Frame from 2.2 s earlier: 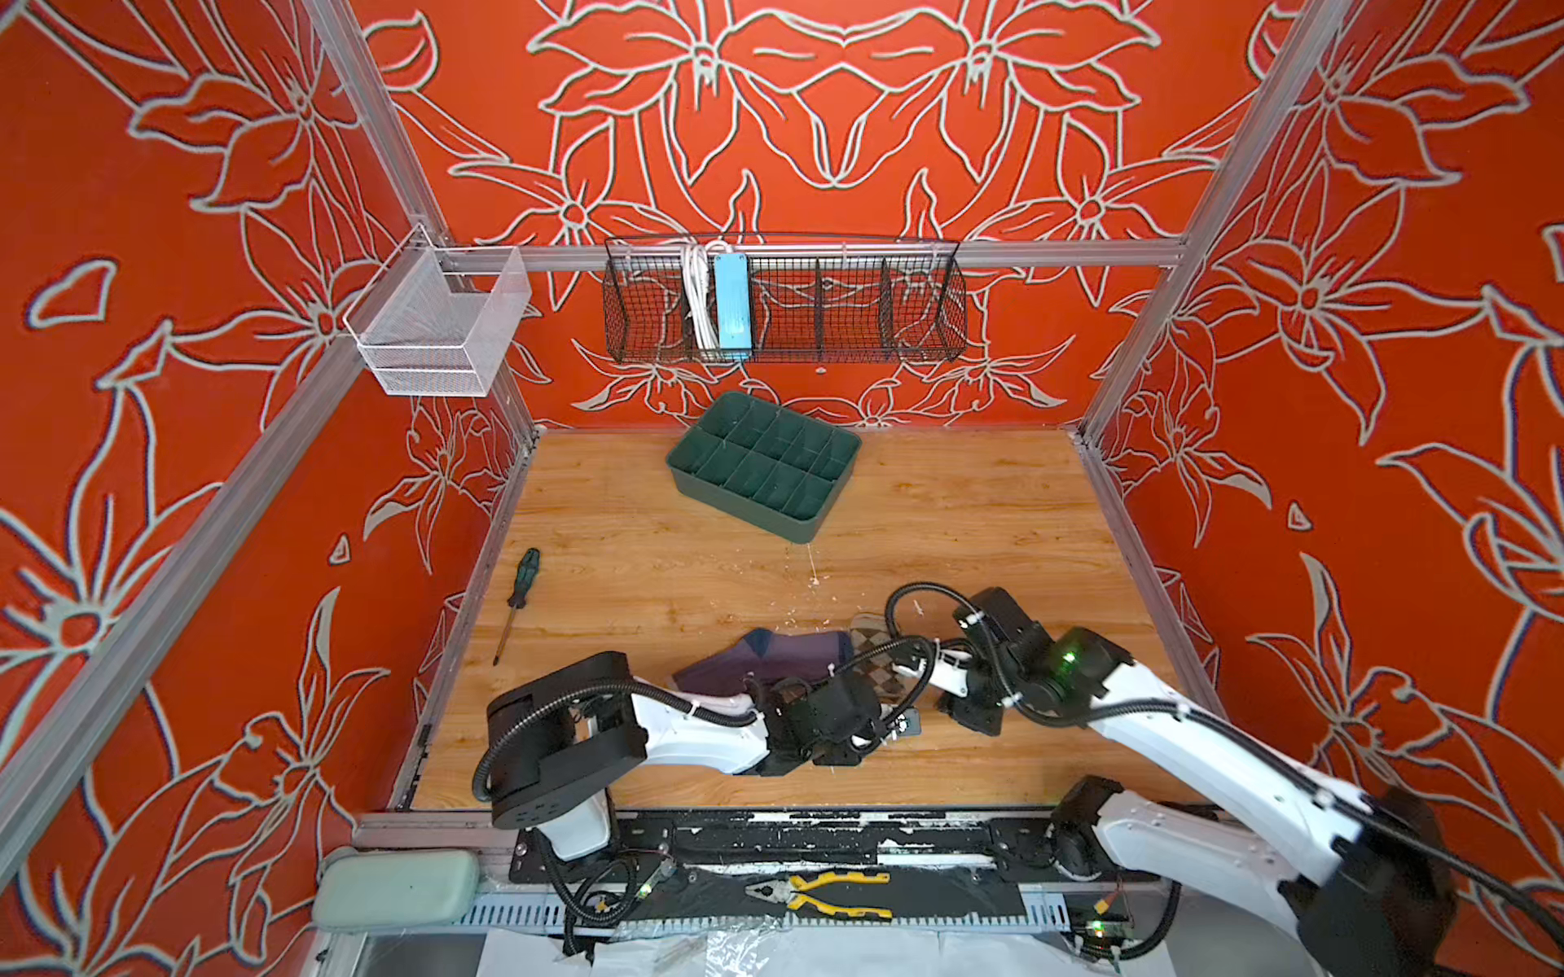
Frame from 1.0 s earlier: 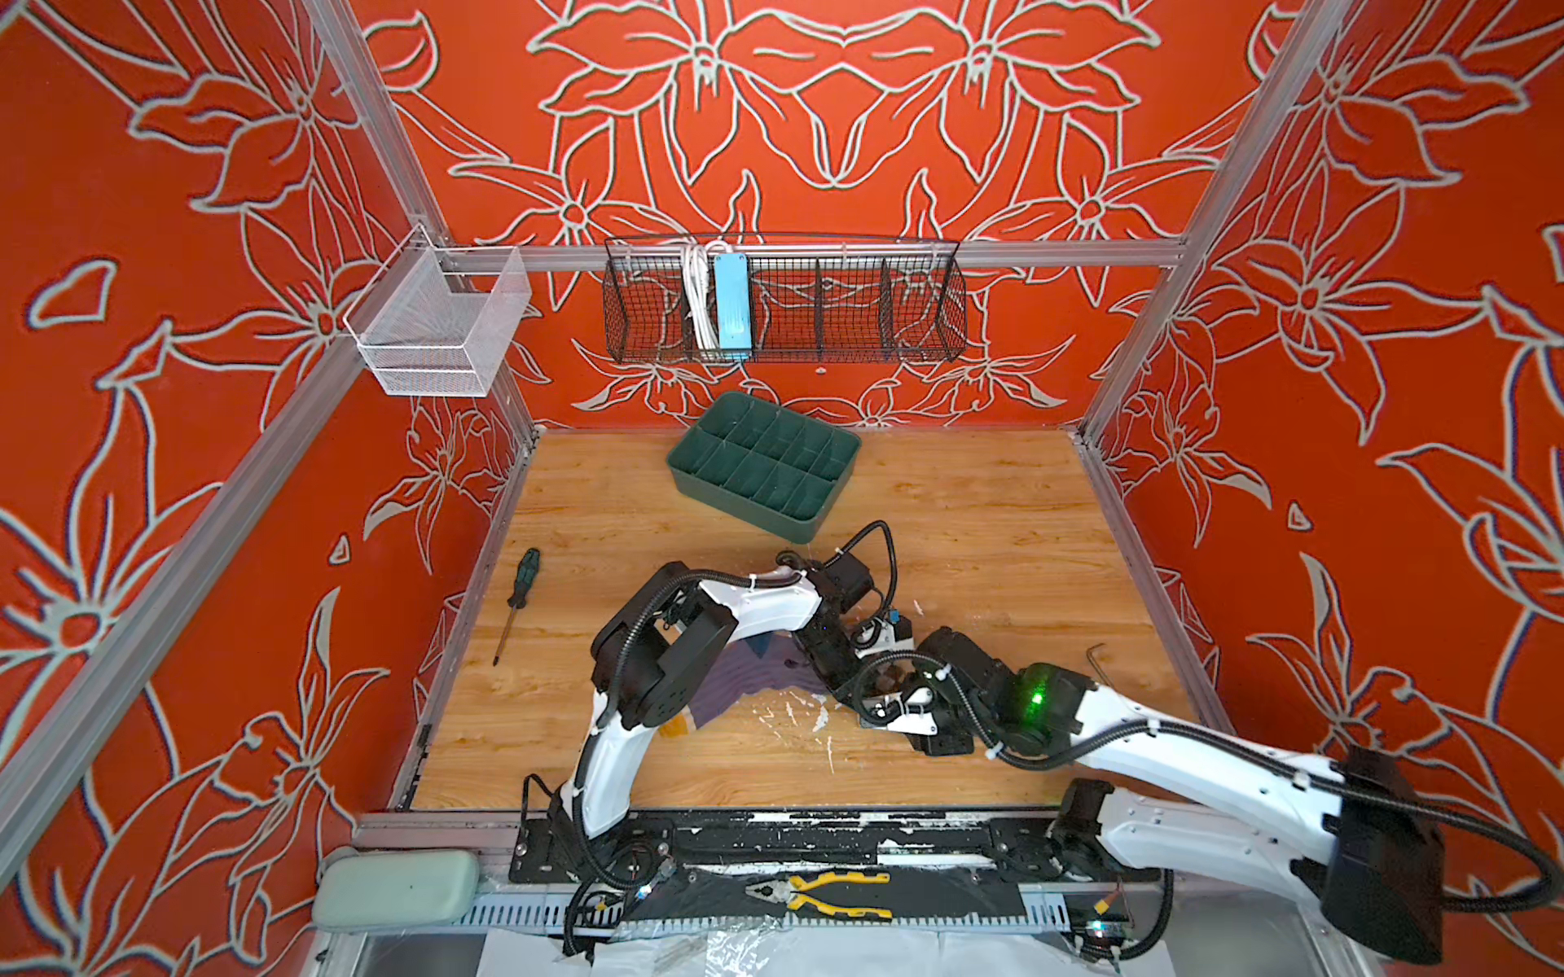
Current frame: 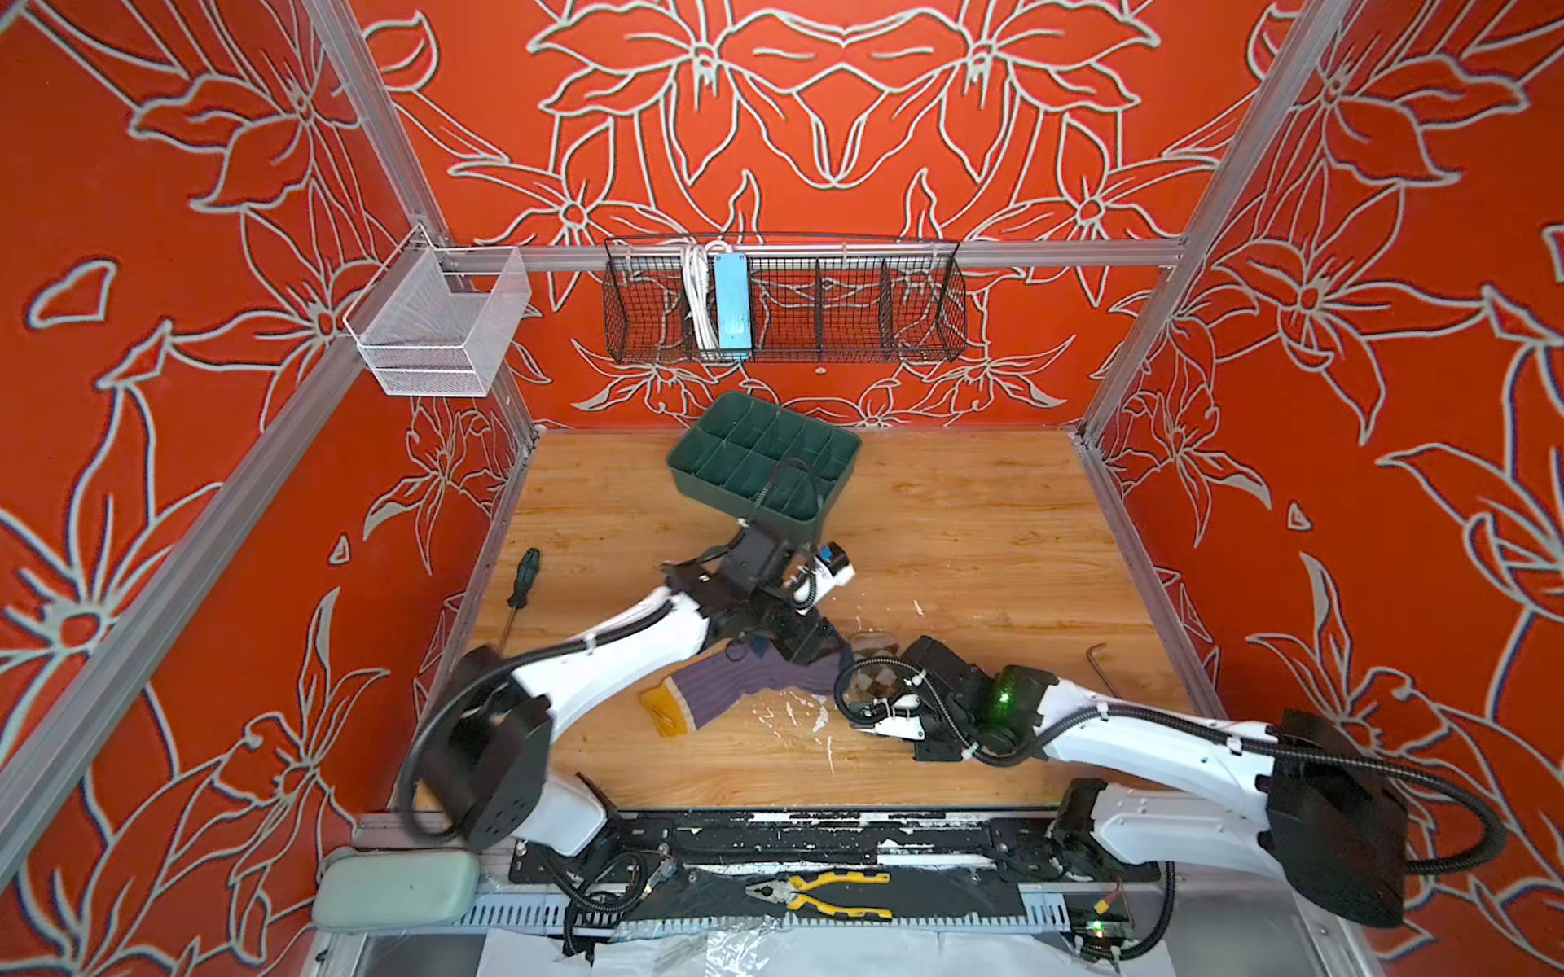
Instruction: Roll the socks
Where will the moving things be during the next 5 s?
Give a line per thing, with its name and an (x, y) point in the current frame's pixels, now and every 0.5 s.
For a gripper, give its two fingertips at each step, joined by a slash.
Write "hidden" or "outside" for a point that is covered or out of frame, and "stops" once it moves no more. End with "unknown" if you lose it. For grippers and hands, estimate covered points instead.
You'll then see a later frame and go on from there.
left gripper: (824, 664)/(845, 645) (787, 701)/(802, 677) (860, 729)/(861, 704) (895, 737)/(889, 714) (893, 726)/(886, 706) (873, 717)/(886, 701) (855, 706)/(872, 693) (844, 697)/(861, 684) (838, 698)/(856, 684) (794, 670)/(821, 648) (776, 681)/(797, 657)
right gripper: (868, 723)/(872, 701) (889, 730)/(889, 706) (896, 727)/(895, 702) (908, 724)/(904, 700) (945, 698)/(953, 678) (971, 681)/(990, 664) (904, 708)/(914, 687) (866, 721)/(870, 699) (863, 722)/(868, 700) (872, 727)/(877, 703) (889, 730)/(893, 707)

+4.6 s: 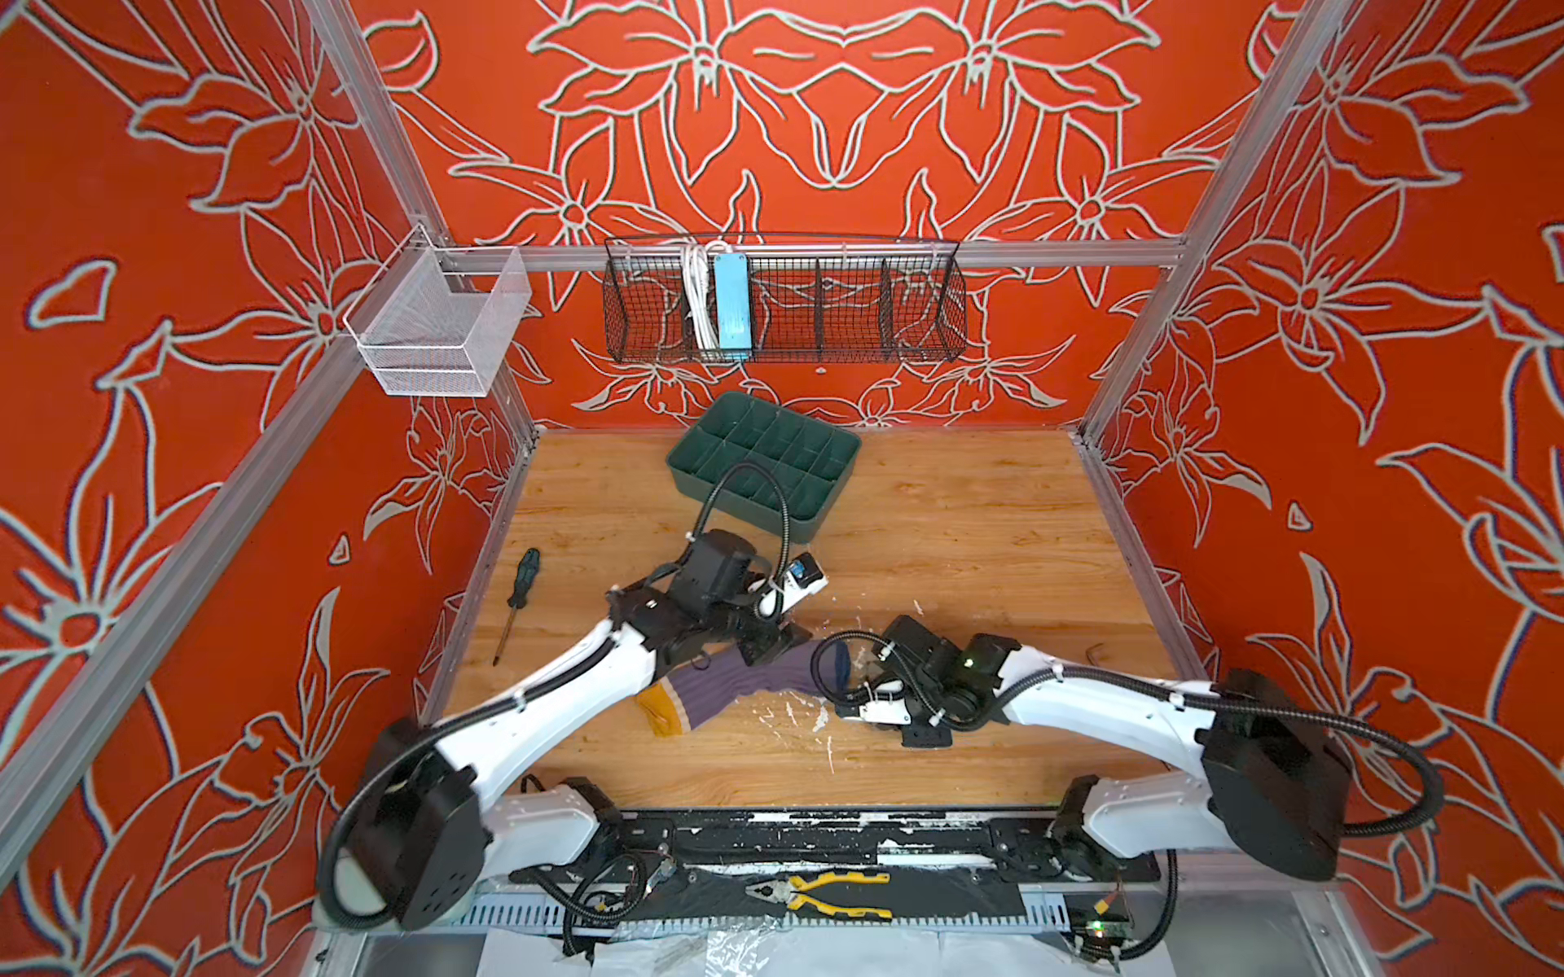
beige argyle sock: (875, 696) (887, 716) (897, 716) (894, 711) (894, 708) (892, 701) (904, 715) (894, 708) (884, 707) stops
left gripper: (779, 659)/(809, 635) (775, 686)/(794, 662) (863, 743)/(860, 716) (877, 735)/(872, 713) (882, 730)/(875, 708) (889, 721)/(882, 701) (883, 725)/(896, 711) (880, 716)/(897, 703) (861, 698)/(878, 686) (804, 673)/(831, 639) (777, 668)/(807, 618)
right gripper: (875, 728)/(880, 703) (892, 730)/(897, 708) (897, 728)/(902, 706) (899, 723)/(902, 701) (907, 723)/(907, 701) (941, 684)/(958, 667) (967, 688)/(986, 671) (914, 738)/(916, 713) (883, 729)/(887, 706) stops

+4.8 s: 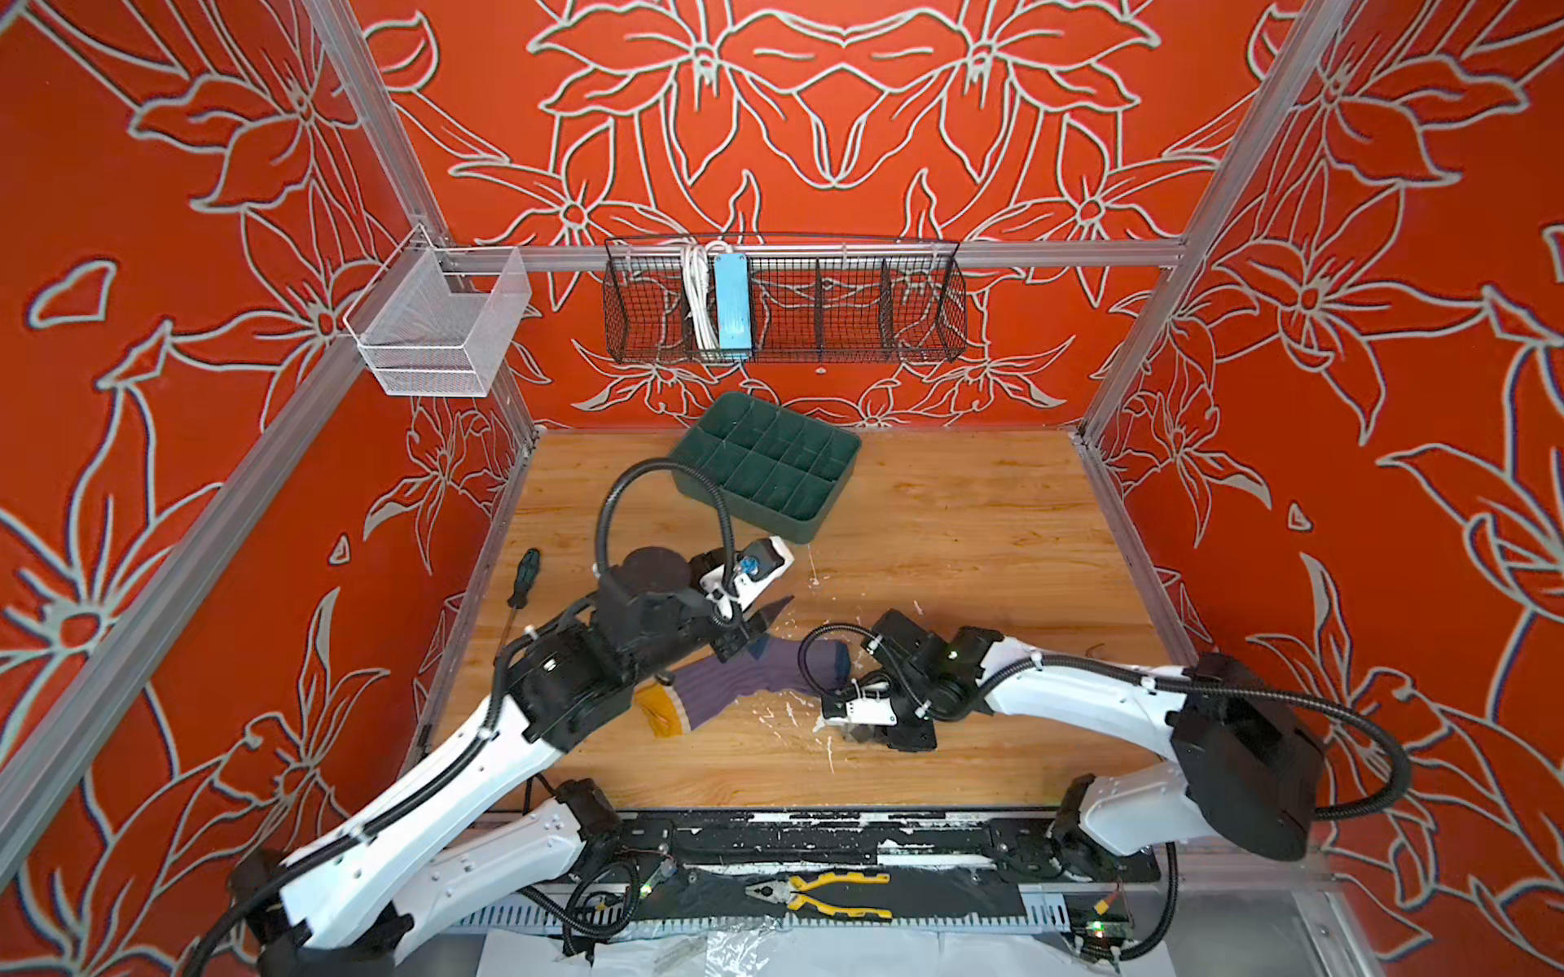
left gripper: (755, 655)/(792, 598) (811, 688)/(829, 646) (867, 722)/(867, 694) (894, 732)/(887, 710) (894, 724)/(888, 704) (880, 718)/(885, 701) (863, 711)/(877, 698) (845, 699)/(863, 683) (826, 686)/(848, 667) (786, 699)/(807, 671) (817, 738)/(821, 709)
right gripper: (868, 733)/(872, 711) (880, 731)/(882, 708) (892, 729)/(891, 705) (907, 725)/(903, 701) (942, 688)/(950, 668) (941, 684)/(954, 666) (895, 716)/(902, 695) (877, 724)/(882, 702) (870, 725)/(875, 703) (880, 730)/(883, 707) (889, 724)/(889, 700)

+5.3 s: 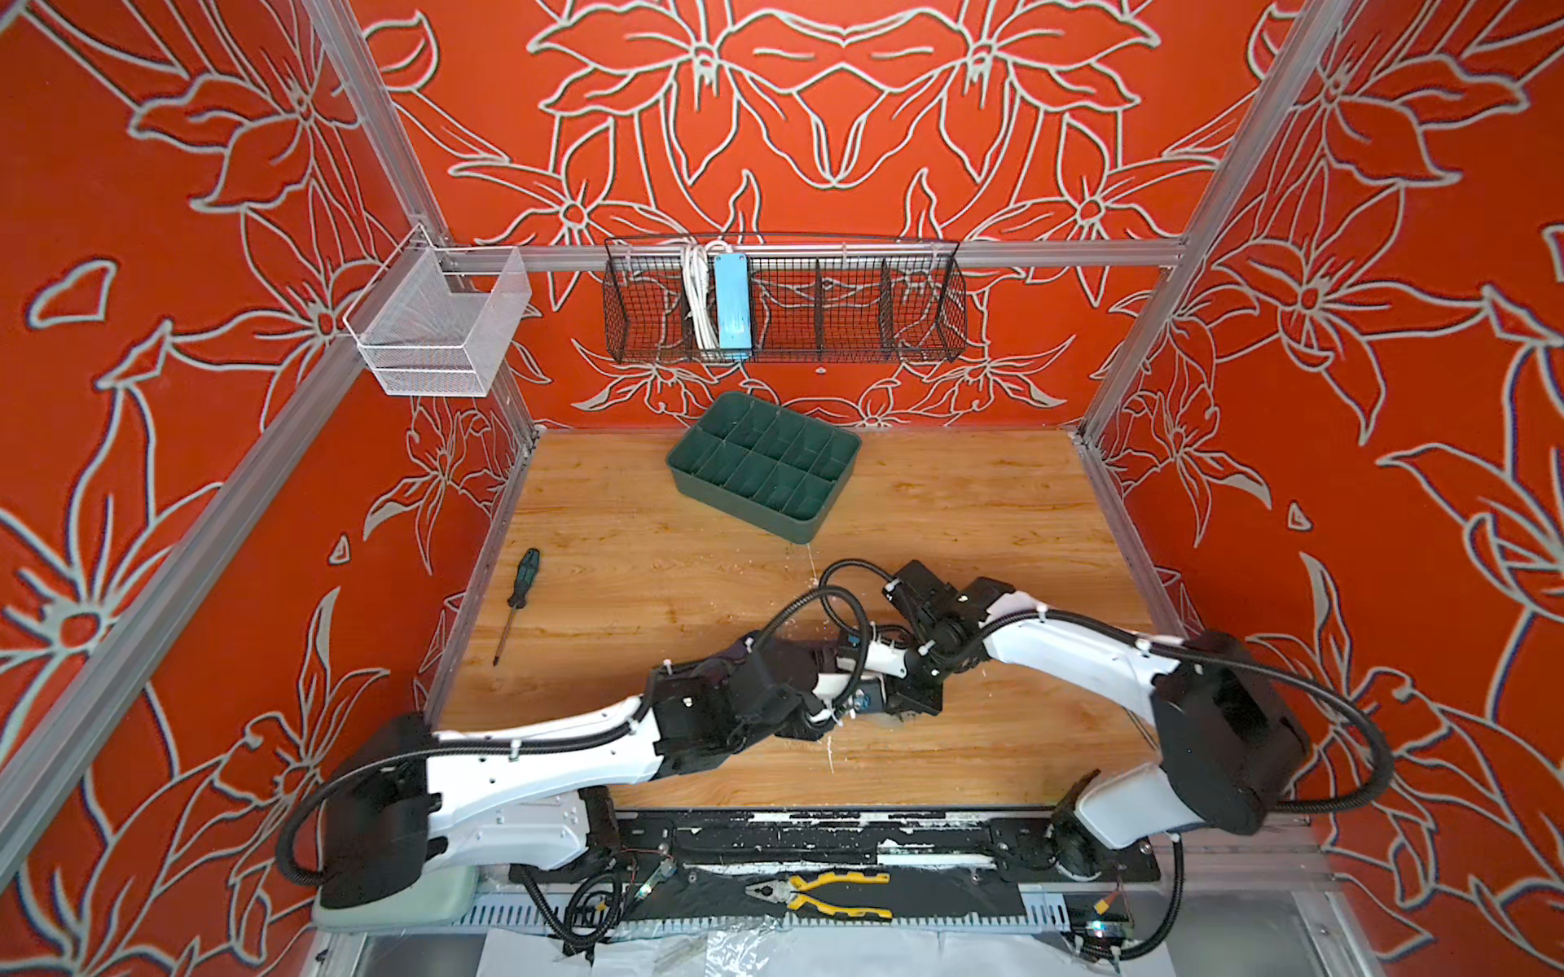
beige argyle sock: (885, 701) (904, 576) (915, 583) (921, 600) (917, 598) (937, 588) (1026, 562) (1023, 535) (1001, 502) (893, 534) (873, 560)
green divided tray: (762, 467) (762, 467) (762, 467) (762, 467) (767, 472) (794, 493) (892, 537) (901, 547) (906, 557) stops
left gripper: (836, 723)/(836, 696) (755, 652)/(779, 591) (772, 578)/(793, 545) (795, 517)/(810, 508) (798, 519)/(813, 511) (814, 539)/(828, 531) (875, 584)/(889, 574) (847, 581)/(869, 552) (809, 577)/(841, 521) (736, 653)/(768, 588) (721, 670)/(750, 603)
right gripper: (892, 716)/(892, 691) (907, 596)/(919, 569) (915, 601)/(927, 574) (919, 617)/(931, 590) (917, 616)/(929, 589) (936, 606)/(948, 579) (1024, 584)/(1034, 554) (1017, 562)/(1029, 533) (994, 535)/(1008, 506) (888, 550)/(896, 528) (869, 574)/(876, 552)

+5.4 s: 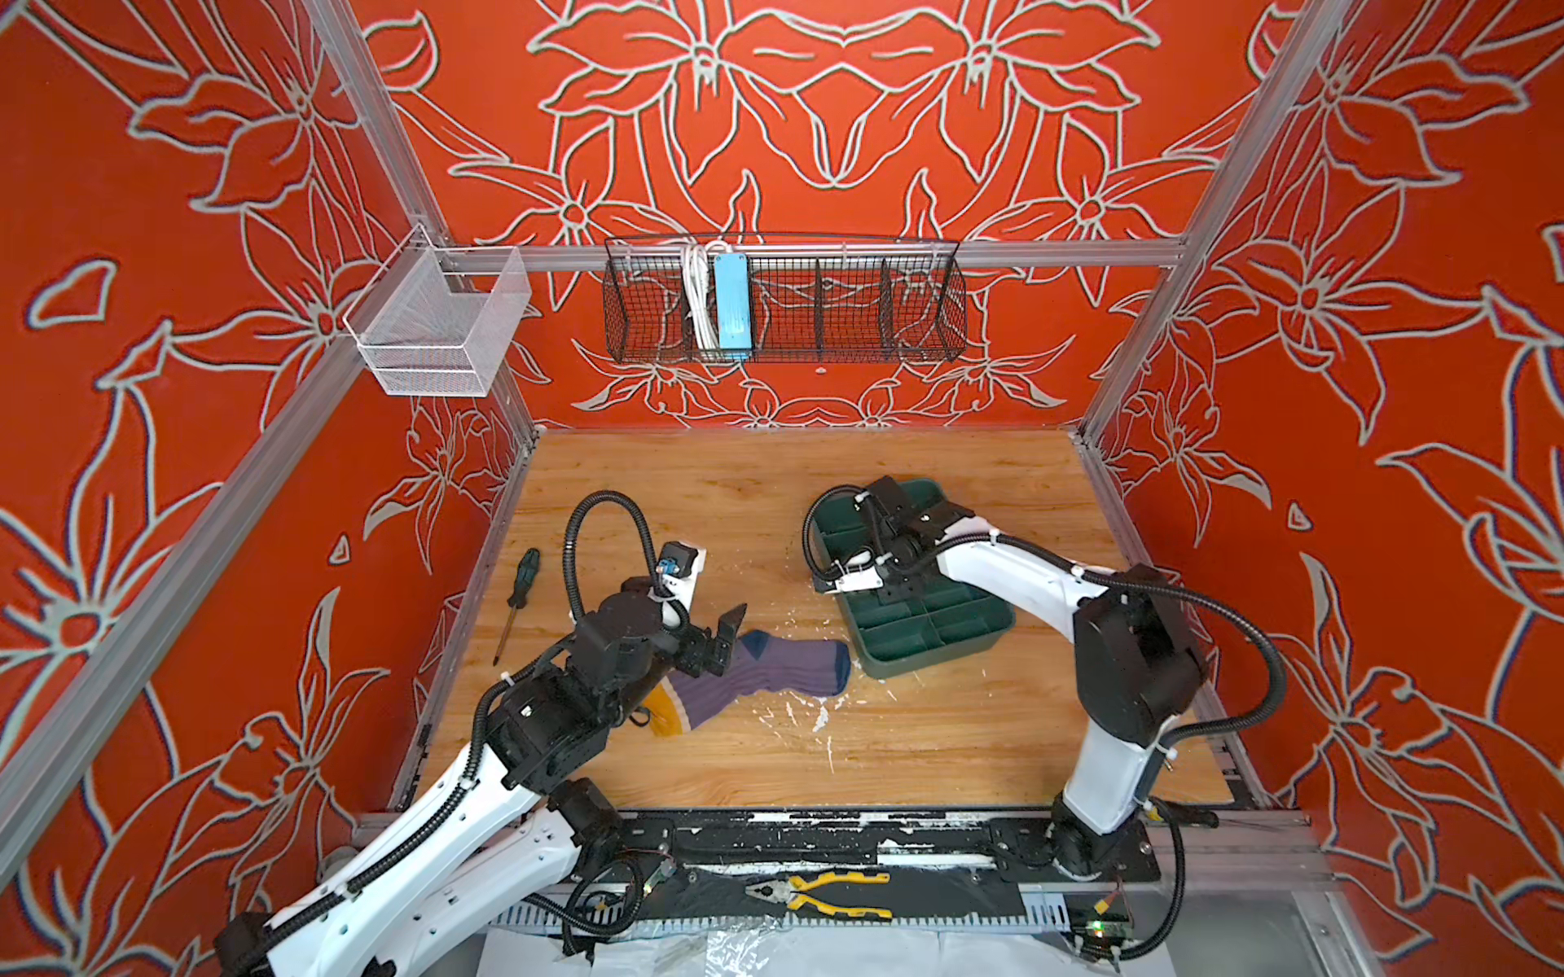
beige argyle sock: (870, 581) (878, 604) (880, 611) (883, 613) (885, 613) (885, 611) (885, 611) (885, 611) (885, 611) (893, 606) (933, 590)
green divided tray: (914, 579) (922, 602) (924, 608) (924, 608) (924, 608) (924, 608) (924, 608) (924, 608) (924, 608) (937, 604) (984, 593)
left gripper: (716, 674)/(745, 606) (710, 680)/(738, 612) (708, 682)/(735, 613) (704, 684)/(733, 616) (705, 682)/(730, 613) (692, 660)/(708, 590) (688, 674)/(701, 605) (727, 666)/(729, 617) (732, 663)/(732, 614) (740, 658)/(733, 609) (736, 649)/(728, 600)
right gripper: (868, 596)/(875, 574) (875, 617)/(885, 597) (877, 623)/(888, 604) (878, 621)/(896, 604) (881, 600)/(907, 585) (899, 566)/(917, 545) (931, 635)/(935, 605) (930, 642)/(938, 624) (927, 642)/(936, 627) (932, 641)/(941, 626) (965, 622)/(975, 606)

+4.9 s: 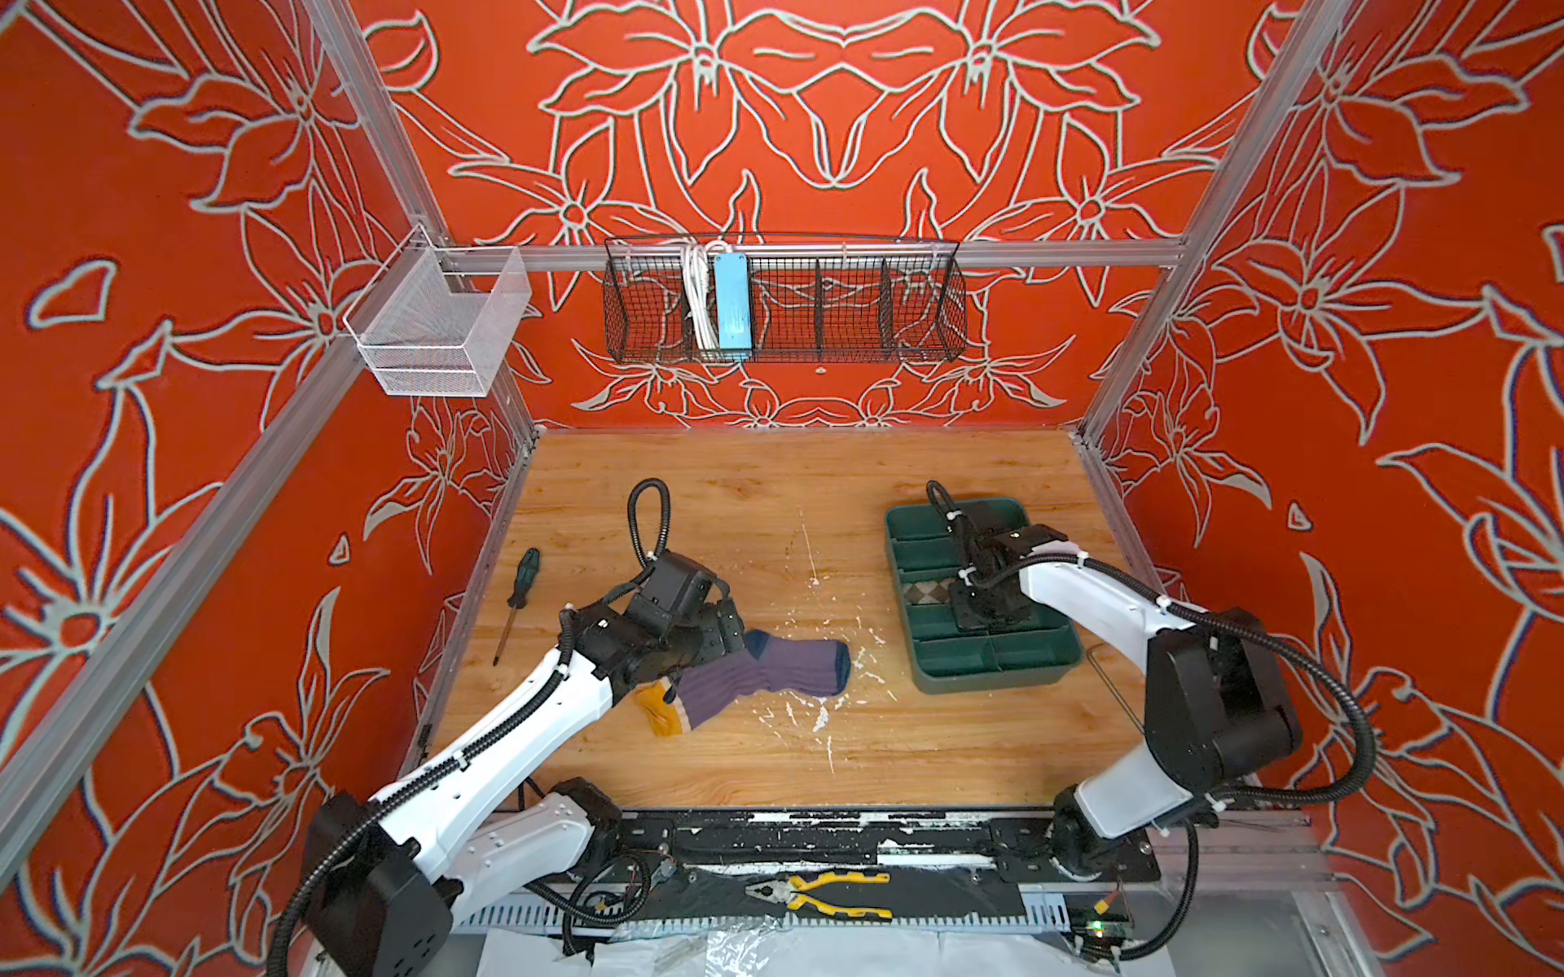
beige argyle sock: (929, 591) (946, 588) (964, 584) hidden hidden (968, 584) (968, 584) (968, 584) (968, 584) hidden hidden
green divided tray: (980, 594) (996, 592) (1011, 591) stops
left gripper: (738, 650)/(731, 601) (731, 646)/(722, 598) (725, 643)/(713, 594) (726, 630)/(713, 581) (677, 677)/(721, 640) (657, 696)/(719, 650) (652, 705)/(721, 656) (648, 713)/(721, 659) (648, 708)/(720, 655) (649, 683)/(715, 630) (650, 657)/(710, 606)
right gripper: (963, 630)/(973, 616) (969, 600)/(980, 580) (976, 570)/(988, 544) (889, 601)/(914, 584) (841, 650)/(853, 625) (799, 667)/(809, 640) (797, 659)/(806, 633) (796, 663)/(803, 637) (785, 671)/(792, 647) (786, 644)/(794, 624) (787, 616)/(796, 601)

